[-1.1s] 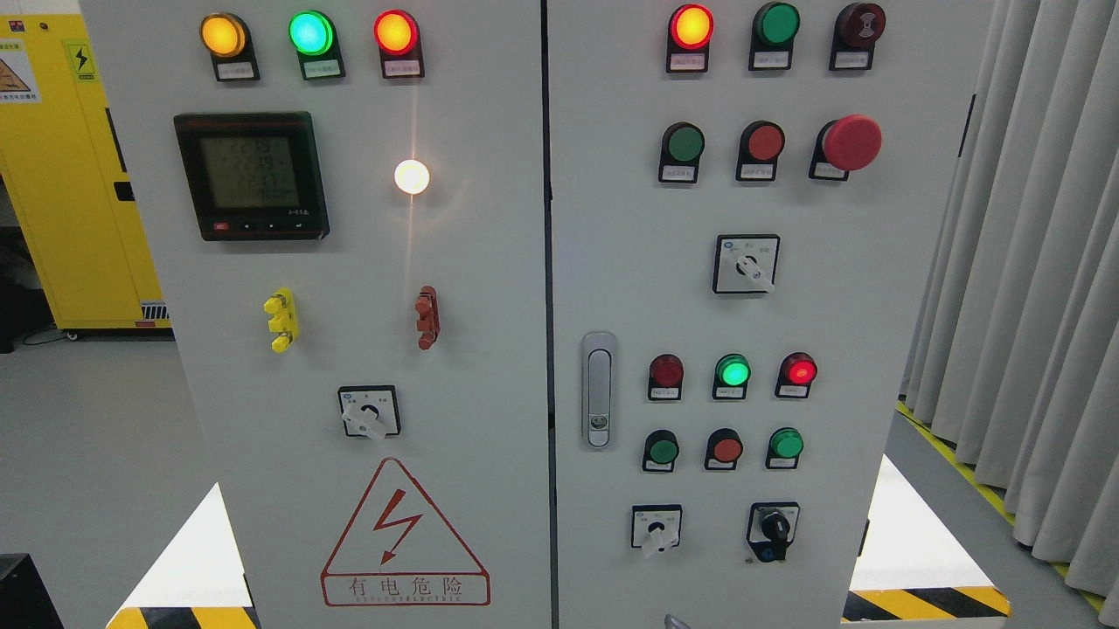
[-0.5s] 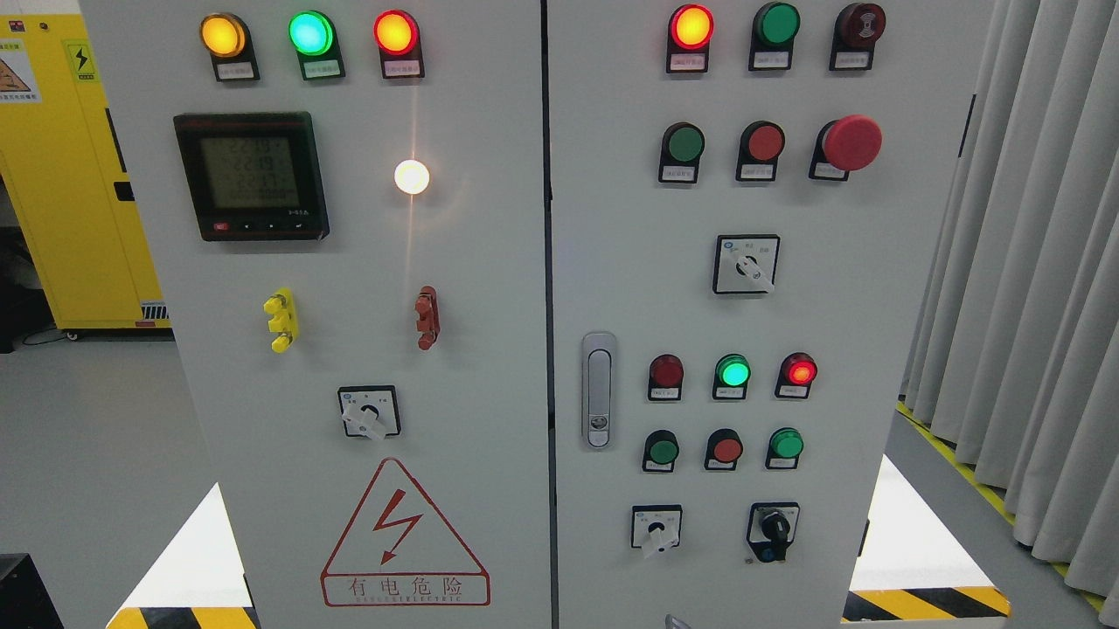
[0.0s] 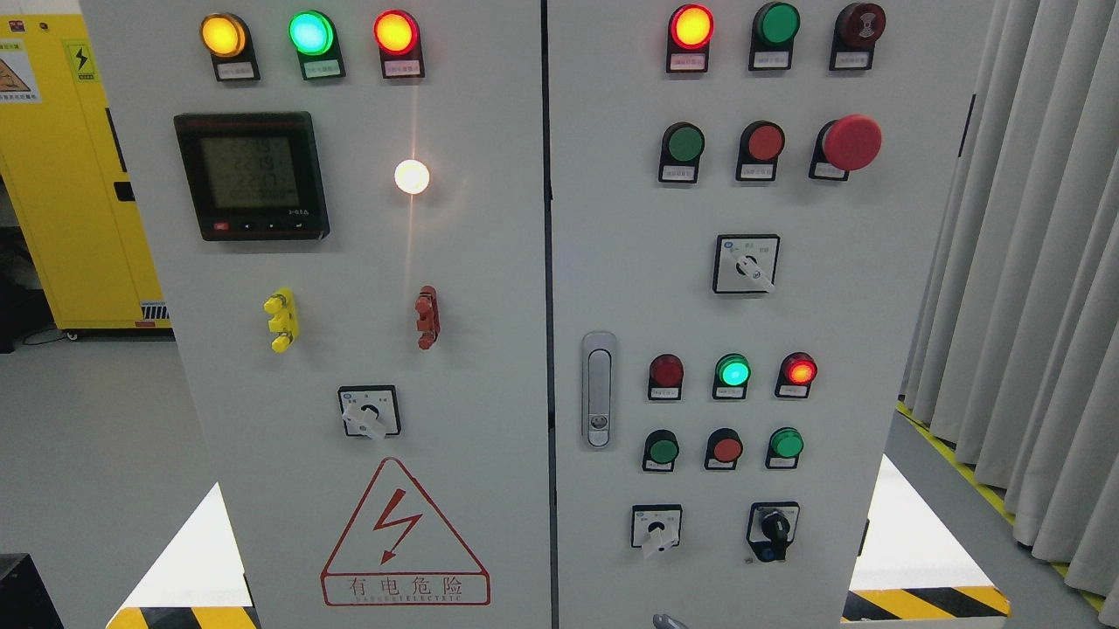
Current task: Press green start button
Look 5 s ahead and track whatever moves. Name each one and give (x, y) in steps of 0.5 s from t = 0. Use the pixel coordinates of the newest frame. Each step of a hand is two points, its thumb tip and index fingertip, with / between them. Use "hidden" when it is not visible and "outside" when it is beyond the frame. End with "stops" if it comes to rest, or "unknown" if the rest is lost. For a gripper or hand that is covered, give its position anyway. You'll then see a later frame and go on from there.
right robot hand: (654, 627)/(657, 617) (666, 627)/(671, 571) (677, 599)/(677, 507) (683, 558)/(674, 475) (687, 538)/(675, 461) (682, 536)/(668, 459) (677, 533)/(661, 456) (673, 530)/(656, 454) (671, 526)/(656, 451) (673, 523)/(660, 448) (677, 527)/(669, 451)

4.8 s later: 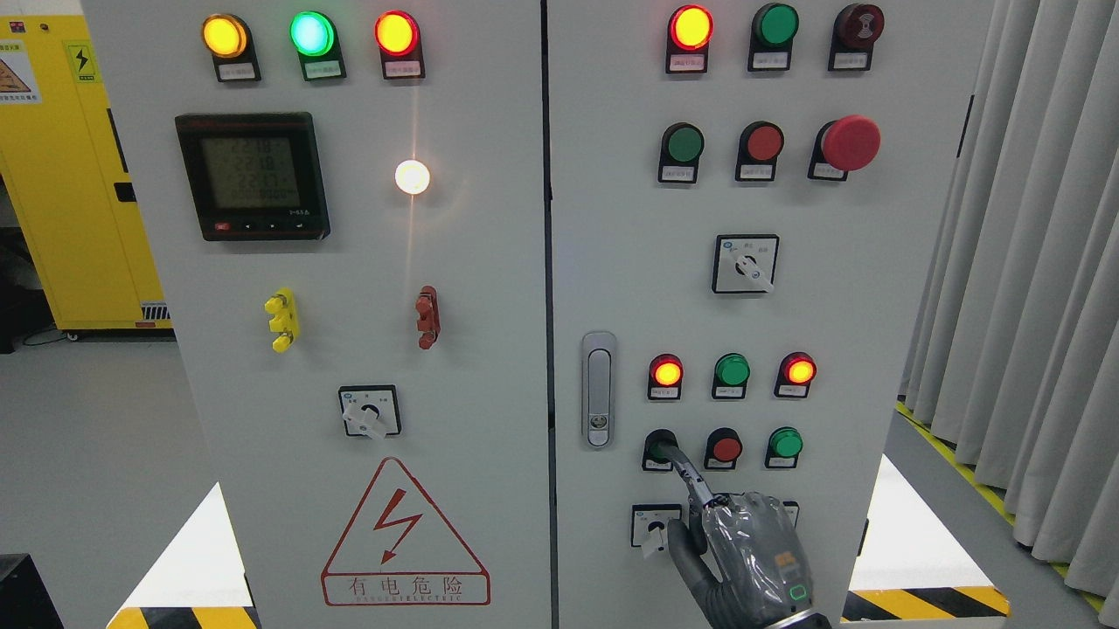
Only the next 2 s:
right robot hand: (675, 521)/(664, 447) (679, 537)/(676, 458) (683, 553)/(687, 468) (687, 570)/(698, 479) (671, 615)/(682, 510)

